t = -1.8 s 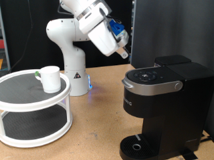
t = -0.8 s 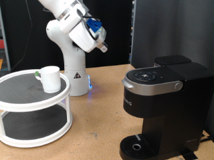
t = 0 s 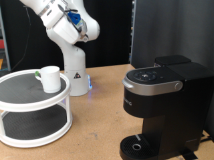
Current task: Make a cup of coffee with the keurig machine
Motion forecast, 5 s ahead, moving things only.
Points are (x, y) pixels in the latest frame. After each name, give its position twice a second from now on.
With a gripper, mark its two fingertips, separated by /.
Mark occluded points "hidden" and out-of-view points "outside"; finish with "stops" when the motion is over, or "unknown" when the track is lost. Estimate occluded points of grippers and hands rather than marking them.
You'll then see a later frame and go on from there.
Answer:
white robot gripper: (86, 40)/(88, 38) (76, 42)/(78, 39) (69, 41)/(71, 38) (62, 41)/(64, 38) (55, 40)/(57, 38) (47, 36)/(49, 33) (41, 33)/(43, 30) (41, 42)/(44, 39) (40, 52)/(43, 49) (38, 59)/(43, 56) (37, 67)/(42, 63)

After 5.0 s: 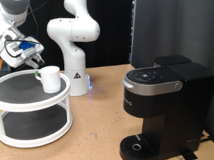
white mug with green-taped handle: (50, 79) (50, 79) (50, 79) (50, 79) (51, 75) (52, 71) (57, 69) (64, 68) (81, 77) (94, 84) (97, 90)
white robot gripper: (37, 67)/(42, 63) (35, 72)/(44, 65) (33, 78)/(45, 68) (35, 78)/(41, 74) (38, 74)/(41, 70) (40, 70)/(42, 67) (45, 69)/(47, 66) (51, 68)/(53, 66) (68, 76)/(70, 74) (80, 83)/(83, 80) (84, 88)/(86, 86)

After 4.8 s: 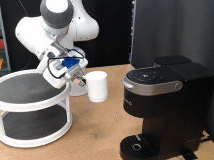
white mug with green-taped handle: (96, 86) (98, 96) (101, 106) (103, 115) (103, 116) (104, 115) (105, 114) (106, 112) (112, 113) (119, 117) (127, 123)
white robot gripper: (83, 85)/(85, 82) (85, 94)/(88, 92) (88, 104)/(90, 101) (90, 112)/(93, 110) (91, 113)/(93, 111) (92, 112)/(94, 110) (93, 111)/(95, 109) (93, 110)/(95, 107) (99, 110)/(102, 107) (107, 114)/(109, 111) (113, 119)/(116, 117)

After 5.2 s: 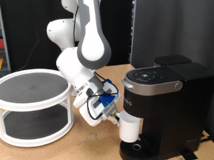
white mug with green-taped handle: (129, 126) (133, 134) (136, 137) stops
white robot gripper: (116, 122)/(118, 120) (120, 131)/(122, 128) (122, 135)/(126, 129) (120, 138)/(127, 125) (116, 130)/(123, 115) (109, 117)/(116, 103) (106, 109)/(113, 94) (104, 95)/(112, 80) (101, 75)/(109, 62) (100, 61)/(108, 49) (108, 56)/(112, 48)

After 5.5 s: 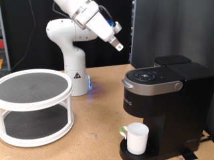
white robot gripper: (121, 49)/(119, 46) (140, 24)/(149, 20) (140, 39)/(143, 33) (137, 50)/(133, 46) (131, 60)/(121, 57) (123, 63)/(109, 56) (130, 60)/(115, 52) (144, 51)/(129, 45) (158, 42)/(145, 38) (170, 37)/(153, 32) (167, 48)/(151, 41)

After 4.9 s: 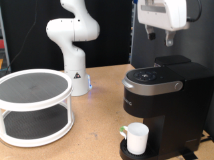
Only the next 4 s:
white robot gripper: (169, 45)/(152, 38) (159, 62)/(147, 55) (155, 68)/(147, 63) (151, 74)/(147, 72) (150, 76)/(146, 74) (149, 76)/(145, 74) (148, 77)/(145, 75) (147, 78)/(144, 76) (152, 76)/(148, 74)

